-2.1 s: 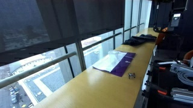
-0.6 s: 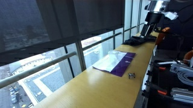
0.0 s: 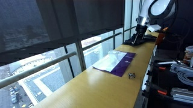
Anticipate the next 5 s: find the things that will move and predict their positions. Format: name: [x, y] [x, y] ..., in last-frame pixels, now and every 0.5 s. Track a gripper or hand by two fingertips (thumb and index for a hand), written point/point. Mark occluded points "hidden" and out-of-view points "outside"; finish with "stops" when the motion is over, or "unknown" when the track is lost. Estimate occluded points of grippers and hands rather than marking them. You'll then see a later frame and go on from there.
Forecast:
white plastic straw: [129, 57] [129, 57] [129, 57] [129, 57] [129, 57] [129, 57] [129, 56] [126, 49] [128, 44] [129, 40] [125, 42]
operator's hand: [188, 52]/[185, 52] [184, 54]/[181, 54] [184, 56]/[181, 56] [186, 57]/[183, 57] [185, 58]/[182, 58] [187, 57]/[184, 58] [189, 52]/[186, 53] [191, 48]/[188, 49] [189, 49]/[186, 52] [187, 51]/[185, 54] [187, 52]/[184, 55]
gripper: [137, 44]/[133, 46] [132, 46]/[127, 49] [130, 49]/[125, 52] [130, 52]/[125, 55] [131, 55]/[127, 57] [130, 56]/[129, 57] [130, 57]/[130, 57] [132, 48]/[132, 48] [136, 38]/[136, 38] [133, 39]/[133, 39] [126, 42]/[126, 42]

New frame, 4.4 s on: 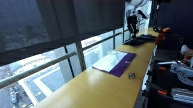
white plastic straw: [129, 40] [125, 41] [121, 43] [118, 45] [116, 48] [115, 48] [115, 48] [115, 47] [115, 47] [116, 48] [117, 49]
gripper: [135, 39]/[135, 39] [127, 41]/[127, 41] [126, 43]/[126, 42] [122, 43]/[122, 43] [120, 44]/[119, 44] [119, 44]/[119, 44] [118, 43]/[118, 43] [119, 43]/[118, 43] [119, 43]/[119, 43] [119, 43]/[119, 43] [120, 43]/[115, 41]

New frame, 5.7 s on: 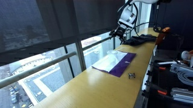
white plastic straw: [119, 49] [119, 49] [119, 49] [119, 49] [119, 49] [119, 49] [119, 49] [120, 49] [118, 47] [116, 45] [113, 43]
operator's hand: [188, 54]/[187, 59] [189, 52]/[187, 56] [190, 49]/[187, 54] [191, 52]/[187, 56] [191, 53]/[187, 57] [191, 53]/[186, 57] [191, 53]/[186, 57] [191, 52]/[186, 56] [189, 51]/[185, 55] [189, 52]/[186, 56] [192, 52]/[188, 56]
gripper: [121, 44]/[111, 40] [121, 48]/[110, 44] [123, 40]/[113, 35] [127, 40]/[117, 36] [130, 45]/[120, 41] [131, 49]/[122, 46] [128, 50]/[125, 49] [126, 50]/[126, 50] [125, 47]/[125, 47] [122, 42]/[122, 42] [118, 40]/[117, 40]

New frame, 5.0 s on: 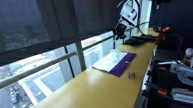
white plastic straw: [113, 43] [113, 44] [116, 43] [117, 44] [116, 46] [116, 48] [116, 48] [116, 47] [116, 46] [118, 46] [119, 47]
gripper: [118, 40]/[117, 40] [117, 43]/[117, 42] [123, 40]/[122, 40] [124, 43]/[124, 43] [123, 46]/[123, 46] [122, 47]/[121, 47] [121, 47]/[121, 47] [121, 47]/[121, 47] [121, 44]/[121, 44] [124, 44]/[124, 44] [126, 45]/[126, 45]

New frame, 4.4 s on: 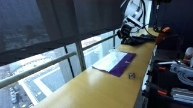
white plastic straw: [118, 46] [119, 47] [120, 47] [119, 48] [118, 48] [118, 49] [118, 49] [119, 47] [119, 46] stops
operator's hand: [192, 51]/[189, 56] [191, 52]/[188, 57] [190, 52]/[187, 57] [190, 52]/[187, 57] [189, 53]/[187, 57] [190, 53]/[187, 58] [189, 53]/[187, 58] [188, 54]/[186, 58] stops
gripper: [123, 44]/[123, 44] [126, 45]/[126, 45] [126, 46]/[126, 46] [125, 46]/[124, 46] [123, 46]/[123, 46] [123, 47]/[123, 47] [124, 48]/[123, 48] [125, 43]/[125, 43] [125, 41]/[125, 40] [127, 39]/[127, 39] [124, 41]/[124, 40]

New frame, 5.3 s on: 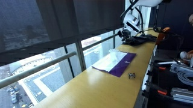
gripper: [124, 41]/[124, 41] [124, 39]/[124, 39] [123, 39]/[123, 39] [123, 40]/[123, 40] [124, 40]/[124, 40] [124, 41]/[124, 41] [125, 40]/[124, 40] [125, 38]/[125, 38] [127, 39]/[127, 39] stops

